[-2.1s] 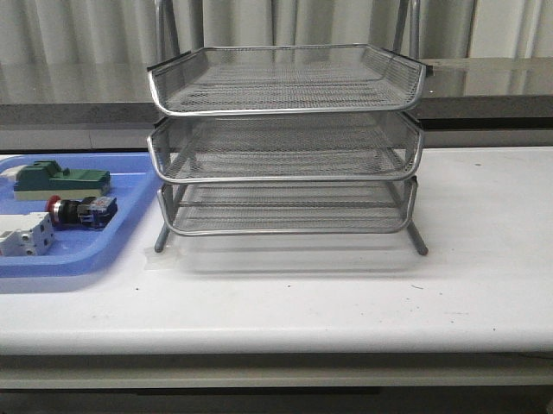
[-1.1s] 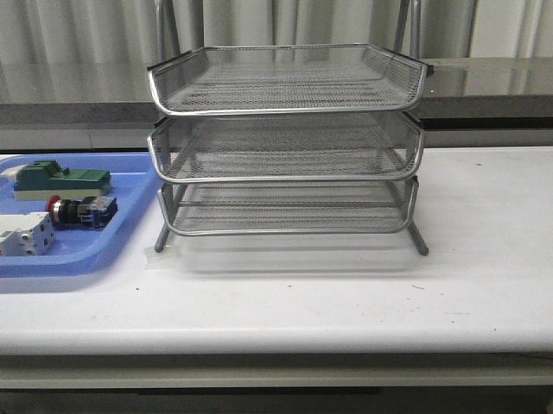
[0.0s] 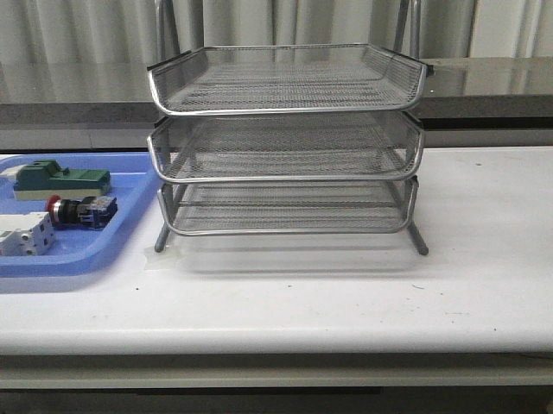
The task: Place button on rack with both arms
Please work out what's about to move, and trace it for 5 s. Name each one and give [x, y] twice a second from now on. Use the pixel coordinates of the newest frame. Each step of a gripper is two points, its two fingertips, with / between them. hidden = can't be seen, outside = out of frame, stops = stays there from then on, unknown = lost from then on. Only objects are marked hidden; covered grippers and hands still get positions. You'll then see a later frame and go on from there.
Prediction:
silver wire mesh tray: [286, 148] [286, 148] [286, 148] [286, 149] [287, 154] [287, 159] [290, 180] [291, 193] stops
robot's right gripper: outside [532, 118]/outside [448, 150]/[485, 185] [390, 155]/[417, 185] [375, 162]/[394, 183] [385, 190]/[393, 199] [425, 251]/[435, 262] [440, 263]/[461, 285] [459, 226]/[509, 269] [510, 168]/outside outside

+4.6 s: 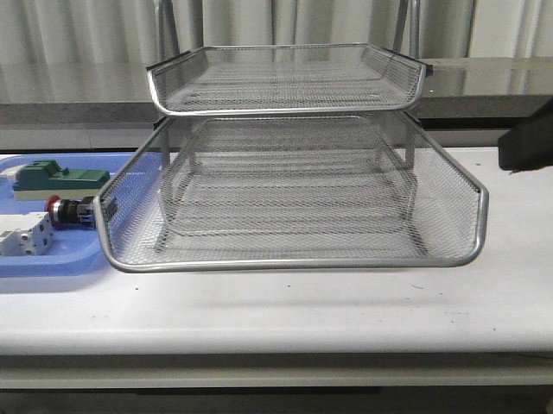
robot's right gripper: [513, 164]/outside outside outside outside outside stops

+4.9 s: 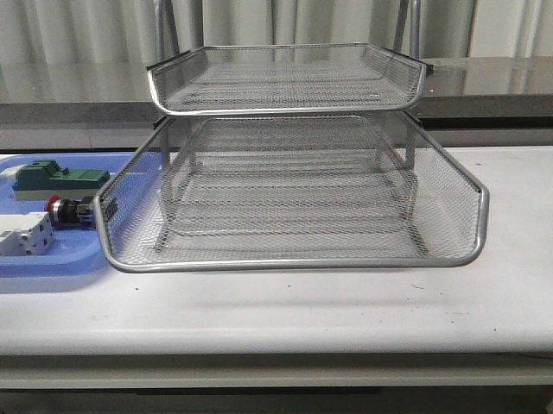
red-capped push button switch: [82, 212] [82, 212] [82, 212] [82, 212] [82, 212] [82, 211] [82, 203] [82, 195] [73, 151] [47, 63] [75, 32]
robot's left gripper: outside outside outside [46, 116]/[68, 139] [86, 171]/[93, 195] [92, 190]/[93, 216] [95, 211]/[96, 238] [96, 217]/[97, 232] [95, 148]/[103, 158] [64, 47]/[77, 55] [72, 20]/[84, 29]

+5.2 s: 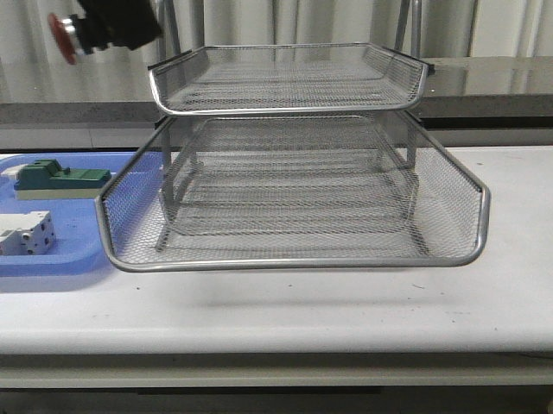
red-capped push button switch: [101, 33] [237, 108] [277, 170] [279, 186] stops
robot's left gripper: [133, 29]/[143, 36] [285, 124]/[296, 137] [308, 155]/[321, 171] [303, 158]/[321, 180] [248, 36]/[271, 46] outside outside outside outside outside outside

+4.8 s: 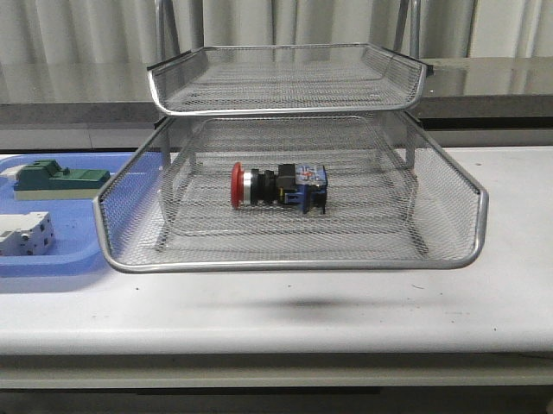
red-capped push button switch: [279, 186] [279, 186] [279, 186] [279, 186] [279, 184] [280, 166] [279, 141] stops
silver wire mesh tray: [291, 193] [291, 193] [291, 193] [291, 193] [291, 190] [289, 173] [286, 150] stops
robot's right gripper: outside outside [481, 150]/[481, 150] [345, 288]/[345, 288] [322, 316]/[322, 316] [343, 246]/[343, 246] [332, 202]/[332, 202] [350, 137]/[350, 137] outside outside outside

